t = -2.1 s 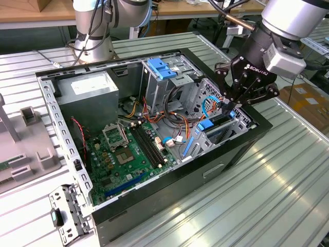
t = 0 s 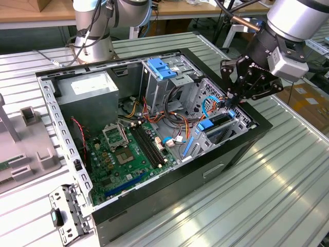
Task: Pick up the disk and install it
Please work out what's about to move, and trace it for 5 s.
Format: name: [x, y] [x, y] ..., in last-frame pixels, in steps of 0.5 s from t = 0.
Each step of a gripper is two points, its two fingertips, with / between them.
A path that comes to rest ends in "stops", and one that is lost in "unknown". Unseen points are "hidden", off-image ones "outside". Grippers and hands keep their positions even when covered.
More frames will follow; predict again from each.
gripper: [231, 104]/[231, 105] [226, 103]/[235, 106] [225, 103]/[236, 106] [225, 103]/[237, 106] [228, 102]/[238, 105] [229, 102]/[240, 105] [230, 101]/[241, 105] [232, 101]/[243, 104] [233, 100]/[244, 104] stops

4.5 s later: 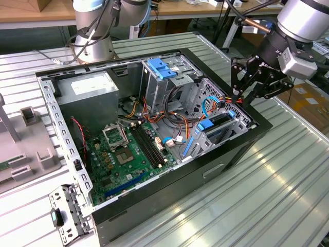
gripper: [234, 100]/[245, 104] [235, 100]/[246, 103] [237, 100]/[247, 103] [238, 99]/[249, 103] [239, 99]/[249, 102] [240, 99]/[250, 102] stops

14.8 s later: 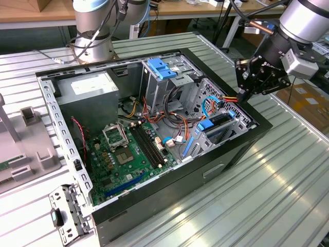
multicolored SATA power cable: [223, 101] [222, 101] [221, 101] [220, 102] [219, 102] [218, 103] [217, 104] [216, 105] [215, 106] [214, 107] [213, 108]
gripper: [240, 99]/[243, 99] [240, 99]/[243, 100] [239, 99]/[242, 100] [239, 99]/[241, 100] [237, 100]/[240, 101] [235, 101]/[238, 102] [234, 102]/[237, 102] [232, 102]/[235, 103] [231, 103]/[234, 104] [230, 104]/[233, 105] [229, 105]/[232, 106]

